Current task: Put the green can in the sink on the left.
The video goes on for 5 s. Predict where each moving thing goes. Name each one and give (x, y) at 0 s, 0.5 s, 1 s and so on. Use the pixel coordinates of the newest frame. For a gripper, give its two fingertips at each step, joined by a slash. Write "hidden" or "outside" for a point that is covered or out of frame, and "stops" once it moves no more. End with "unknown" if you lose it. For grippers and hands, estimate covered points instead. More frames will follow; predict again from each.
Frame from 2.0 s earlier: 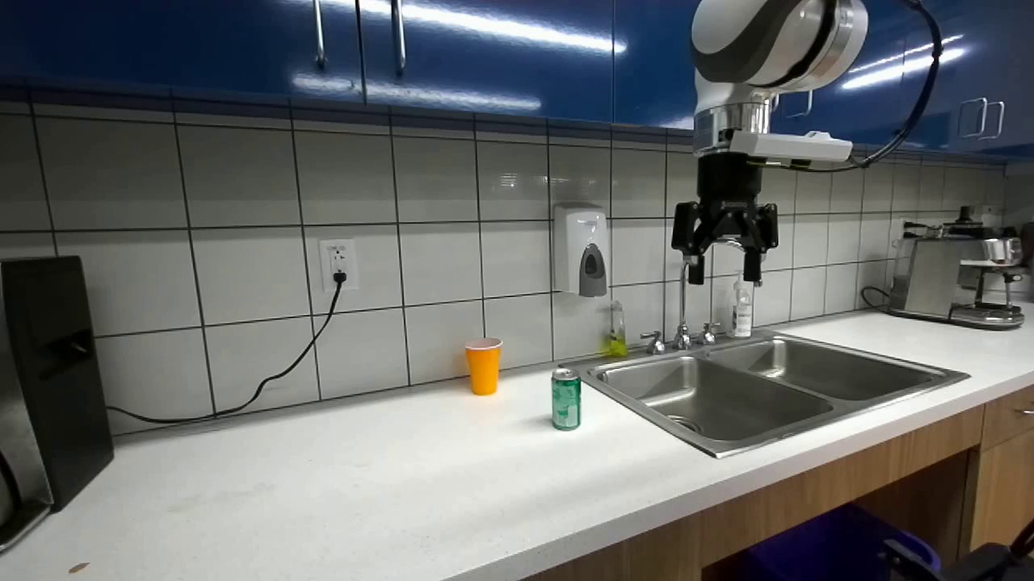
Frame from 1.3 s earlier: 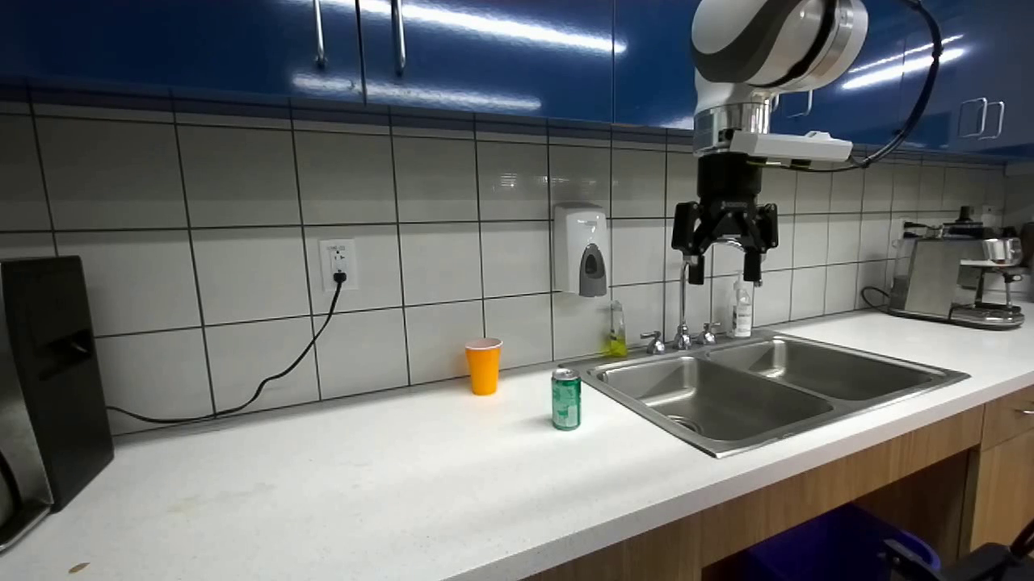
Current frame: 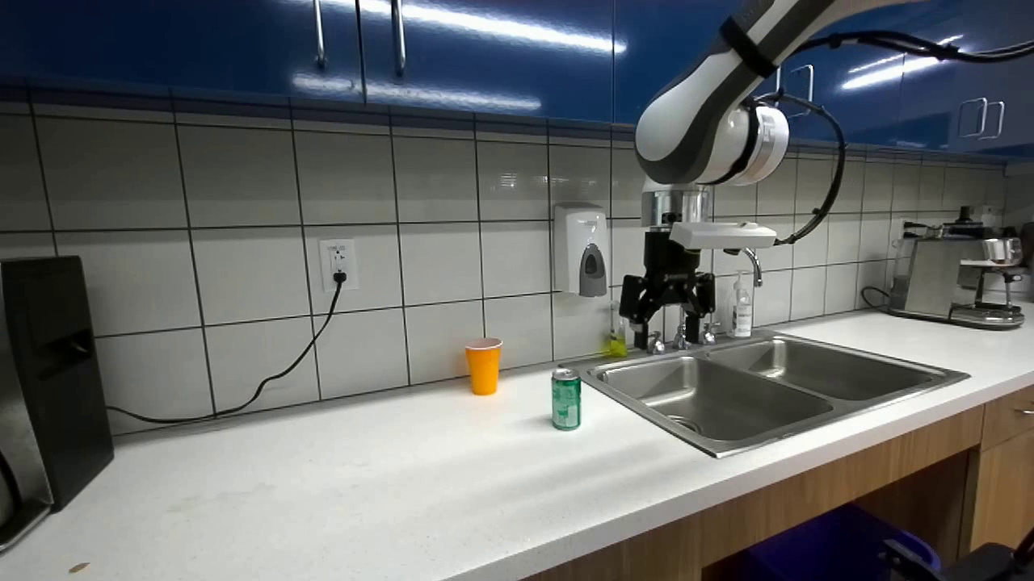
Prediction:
green soda can: (565, 399) (565, 399) (565, 399) (565, 399) (565, 399) (565, 399) (565, 399) (567, 399) (568, 399) (572, 388) (577, 372)
gripper: (688, 341)/(644, 348) (651, 364)/(609, 373) (614, 370)/(573, 380) (595, 372)/(556, 383) (591, 370)/(552, 381) (584, 372)/(546, 382) (584, 371)/(547, 382) (588, 375)/(551, 386) (582, 382)/(555, 390) (583, 382)/(558, 391) (586, 362)/(561, 370)

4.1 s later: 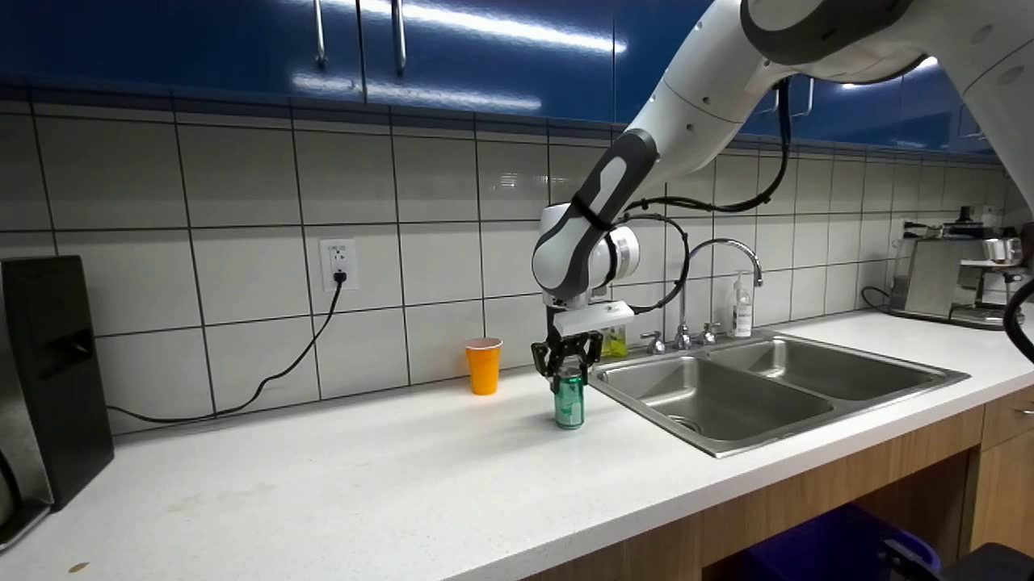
green soda can: (569, 399) (573, 384) (578, 368) (601, 361) (628, 355) (651, 348) (673, 340) (692, 344) (708, 356) (720, 369) (722, 388)
gripper: (581, 382)/(556, 391) (583, 380)/(558, 389) (590, 355)/(564, 362) (611, 343)/(585, 349) (641, 341)/(614, 347) (665, 336)/(638, 341) (689, 327)/(661, 332) (705, 325)/(676, 328) (727, 339)/(697, 343) (737, 359)/(707, 362) (738, 375)/(707, 378)

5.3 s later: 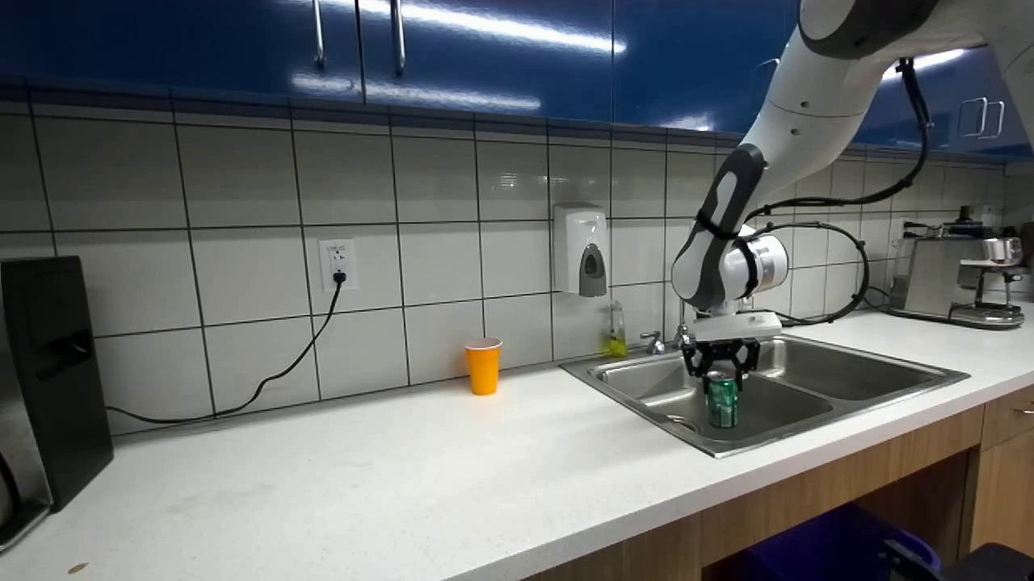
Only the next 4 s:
green soda can: (722, 400) (714, 410) (706, 420) (703, 428) stops
gripper: (737, 388)/(707, 391) (729, 401)/(700, 405) (720, 410)/(692, 414) (715, 418)/(688, 422) (716, 420)/(689, 423) (724, 414)/(686, 420) (727, 402)/(687, 410) (726, 388)/(686, 396) (733, 371)/(692, 381)

